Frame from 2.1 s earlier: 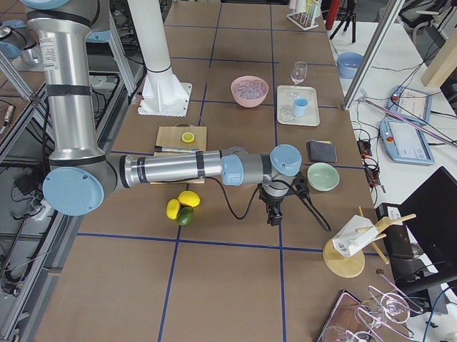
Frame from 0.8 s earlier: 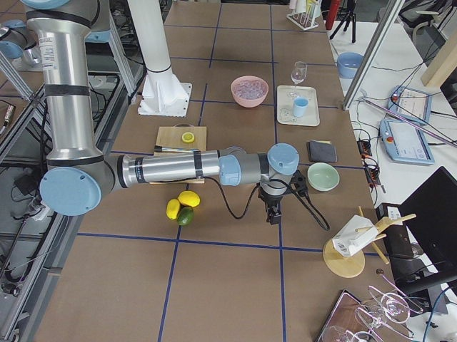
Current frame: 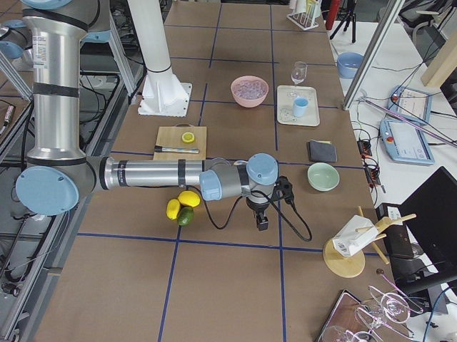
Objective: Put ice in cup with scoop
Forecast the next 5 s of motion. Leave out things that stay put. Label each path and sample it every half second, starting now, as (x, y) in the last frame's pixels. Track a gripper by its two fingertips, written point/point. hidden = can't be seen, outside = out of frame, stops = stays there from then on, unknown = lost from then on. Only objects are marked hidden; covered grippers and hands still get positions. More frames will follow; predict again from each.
metal scoop: hidden hidden hidden hidden hidden (244, 169) (244, 165) (243, 160) (242, 154) (239, 125) (242, 105)
robot's left gripper: outside/(264, 1) (267, 11)/(260, 14) (261, 35)/(249, 35) (257, 56)/(243, 55) (256, 62)/(242, 61) (256, 62)/(242, 62) (256, 62)/(242, 61) (256, 62)/(242, 62) (256, 63)/(242, 63) (253, 71)/(239, 71) (255, 79)/(240, 79)
robot's right gripper: (253, 203)/(259, 225) (250, 204)/(257, 227) (249, 194)/(255, 215) (241, 174)/(244, 194) (232, 156)/(231, 174) (221, 158)/(221, 174) (220, 165)/(219, 179) (221, 171)/(221, 176) (220, 160)/(222, 163) (219, 134)/(221, 137) (221, 113)/(223, 116)

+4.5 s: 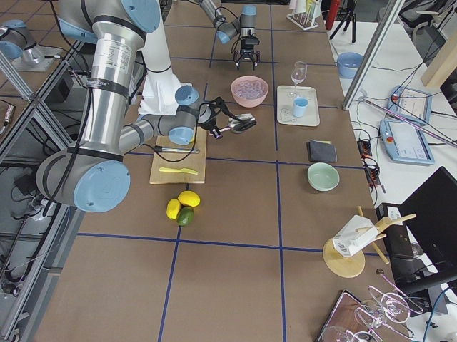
metal scoop: (239, 124) (242, 104) (243, 90) (241, 90) (239, 89) (240, 90) (242, 89) (244, 89) stops
robot's left gripper: (253, 71)/(239, 71) (255, 79)/(240, 79) (255, 80)/(241, 81) stops
robot's right gripper: (219, 134)/(221, 137) (221, 112)/(223, 115) (225, 97)/(228, 99) (226, 93)/(229, 95) (226, 93)/(229, 94) (230, 92)/(234, 93) (231, 91)/(235, 92) (234, 90)/(238, 91) (236, 89)/(240, 90) (237, 88)/(240, 89) (236, 93)/(240, 94)

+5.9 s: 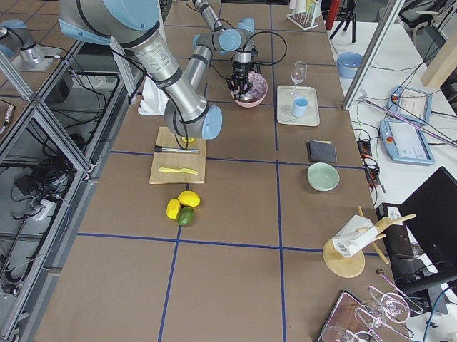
metal scoop: (245, 95) (246, 95) (246, 95) (246, 92) (248, 89) (250, 86) stops
robot's left gripper: (254, 83)/(240, 83) (254, 83)/(240, 83) (254, 83)/(240, 83) (254, 83)/(240, 83) (254, 82)/(240, 83) (255, 81)/(241, 82) (256, 80)/(242, 80) (257, 80)/(242, 80) (257, 79)/(242, 80) (257, 78)/(242, 78) (255, 73)/(240, 73)
robot's right gripper: (235, 101)/(239, 101) (236, 105)/(239, 105) (235, 104)/(239, 105) (237, 100)/(240, 101) (238, 96)/(241, 97) (238, 94)/(241, 96) (237, 96)/(240, 98) (237, 94)/(240, 96) stops

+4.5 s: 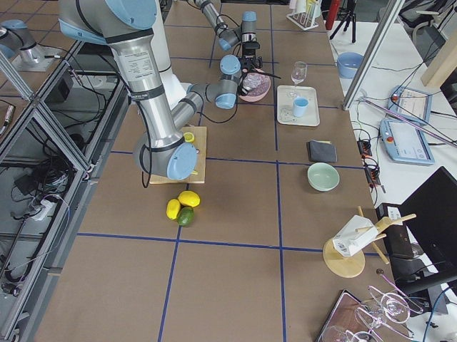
metal scoop: (252, 83) (251, 83) (250, 84) (261, 83) (272, 82) (281, 87) (286, 93) (287, 95) (285, 94) stops
robot's left gripper: (256, 77)/(242, 78) (255, 73)/(240, 73) (256, 73)/(241, 72) (259, 70)/(244, 70) (263, 63)/(249, 64) stops
robot's right gripper: (237, 92)/(240, 94) (236, 91)/(239, 94) (235, 89)/(238, 91) (237, 86)/(240, 89) (252, 86)/(255, 88) (266, 94)/(268, 97) (272, 98)/(273, 101) (271, 97)/(273, 100) (268, 94)/(270, 97) stops

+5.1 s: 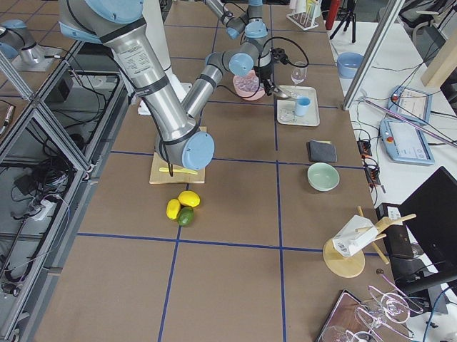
metal scoop: (282, 92) (280, 105) (278, 119) (276, 132) (268, 152) (260, 160) (252, 163) (244, 168) stops
robot's left gripper: (263, 61)/(249, 62) (263, 61)/(249, 62) (263, 61)/(249, 62) (266, 59)/(252, 60) (269, 52)/(256, 54) (269, 47)/(256, 50) (267, 46)/(255, 48) (268, 44)/(257, 45) (268, 43)/(258, 45) (271, 39)/(261, 41) (276, 26)/(269, 31)
robot's right gripper: (267, 93)/(269, 95) (267, 92)/(269, 95) (263, 101)/(264, 104) (257, 128)/(257, 132) (247, 152)/(246, 155) (238, 156)/(238, 160) (231, 162)/(230, 165) (225, 166)/(225, 170) (223, 163)/(222, 173) (220, 154)/(219, 169) (225, 154)/(225, 169)

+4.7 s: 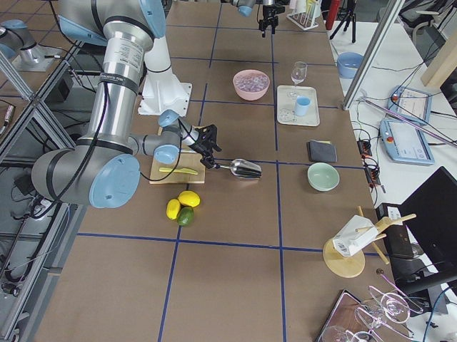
robot's left gripper: (272, 36)/(263, 39) (278, 21)/(271, 26) (278, 0)/(276, 6) outside outside outside outside outside/(260, 0) outside/(261, 1) outside/(259, 1) outside/(254, 0)
robot's right gripper: (221, 152)/(219, 168) (229, 154)/(228, 170) (238, 165)/(240, 182) (253, 183)/(259, 202) (269, 195)/(279, 218) (268, 208)/(275, 232) (266, 216)/(273, 240) stops

